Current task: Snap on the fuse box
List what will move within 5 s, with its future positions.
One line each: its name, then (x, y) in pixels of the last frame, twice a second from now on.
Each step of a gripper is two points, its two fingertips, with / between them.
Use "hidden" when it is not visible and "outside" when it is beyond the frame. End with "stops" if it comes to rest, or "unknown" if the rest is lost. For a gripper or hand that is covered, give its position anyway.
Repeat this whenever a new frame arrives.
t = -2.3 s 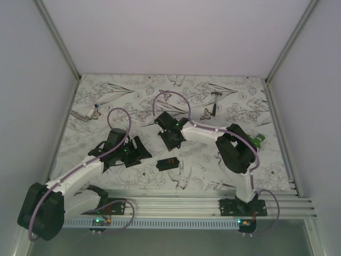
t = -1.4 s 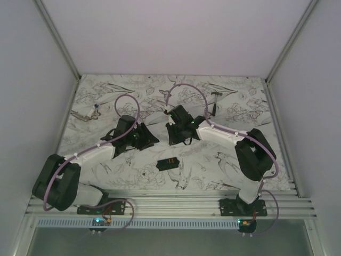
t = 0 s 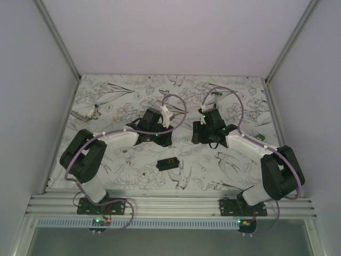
small yellow fuse: (170, 146) hidden hidden hidden hidden hidden hidden hidden (167, 152) (167, 152) hidden
robot's left gripper: (167, 141)/(172, 144) (169, 144)/(172, 148) (171, 142)/(174, 146) (170, 141)/(174, 145) (170, 143)/(175, 146) (168, 144)/(173, 147) (169, 146)/(171, 148) (165, 149)/(168, 151) (157, 151)/(164, 156) (140, 150)/(155, 151) (135, 154)/(151, 152)
robot's right gripper: (192, 141)/(201, 140) (190, 141)/(200, 140) (189, 141)/(200, 140) (189, 141)/(200, 140) (189, 142)/(200, 141) (190, 142)/(200, 142) (187, 141)/(197, 141) (179, 140)/(186, 140) (178, 140)/(186, 139) (167, 147)/(172, 144) (168, 154)/(173, 150)

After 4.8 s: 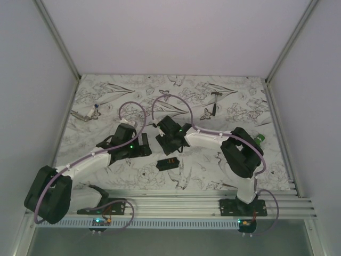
robot's left gripper: (135, 154)/(151, 152) (135, 154)/(151, 151) (133, 154)/(150, 151) (129, 157)/(145, 151) (129, 157)/(144, 151) (130, 157)/(145, 151) (130, 157)/(146, 151) (131, 157)/(147, 151) (140, 153)/(154, 150) (157, 145)/(164, 144) (169, 141)/(173, 141)
robot's right gripper: (165, 153)/(171, 149) (178, 146)/(183, 143) (167, 151)/(175, 145) (166, 152)/(174, 145) (175, 144)/(184, 138) (175, 143)/(180, 139) (175, 142)/(179, 139) (176, 143)/(179, 140) (176, 142)/(179, 141) (173, 134)/(177, 134) (171, 136)/(174, 136)

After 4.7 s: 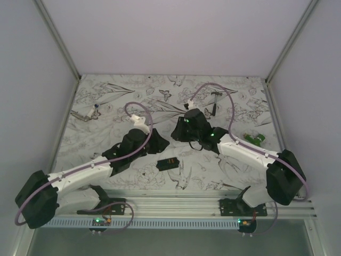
robot's left gripper: (164, 142)/(169, 142) (169, 140)/(173, 141) (172, 140)/(172, 140) (170, 138)/(170, 138) (173, 146)/(173, 146) (174, 149)/(174, 149) (174, 150)/(174, 150) (174, 149)/(175, 150) (159, 152)/(165, 154) (153, 159)/(162, 158) (153, 163)/(163, 161)
robot's right gripper: (172, 135)/(175, 135) (171, 135)/(174, 136) (170, 136)/(173, 137) (170, 132)/(177, 131) (174, 139)/(177, 134) (176, 147)/(176, 143) (175, 148)/(175, 146) (176, 147)/(176, 147) (175, 145)/(175, 145) (178, 155)/(178, 155) (176, 159)/(176, 159)

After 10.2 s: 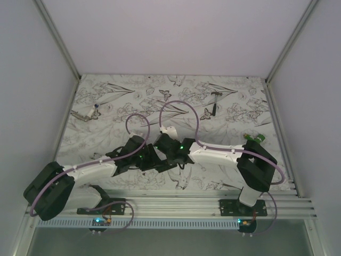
black fuse box: (166, 165) (167, 164) (167, 163) (167, 163) (167, 162) (166, 161) (164, 160) (162, 159) (161, 160) (165, 165) (167, 166)
robot's left gripper: (156, 166)/(163, 163) (158, 166)/(163, 163) (157, 165)/(163, 162) (158, 164)/(163, 162) (157, 164)/(162, 161) (157, 163)/(161, 161) (155, 162)/(159, 160) (153, 162)/(158, 159) (151, 161)/(156, 158) (150, 164)/(157, 161) (150, 166)/(157, 163)

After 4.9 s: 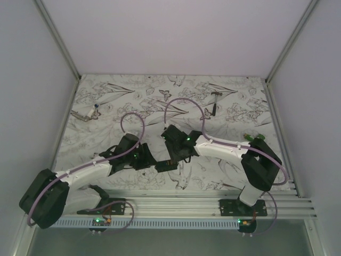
robot's right gripper: (173, 160)/(179, 158) (176, 161)/(177, 161) (175, 161)/(175, 161) (174, 162)/(174, 162) (175, 163)/(175, 163) (175, 161)/(176, 161) (173, 161)/(174, 161) stops

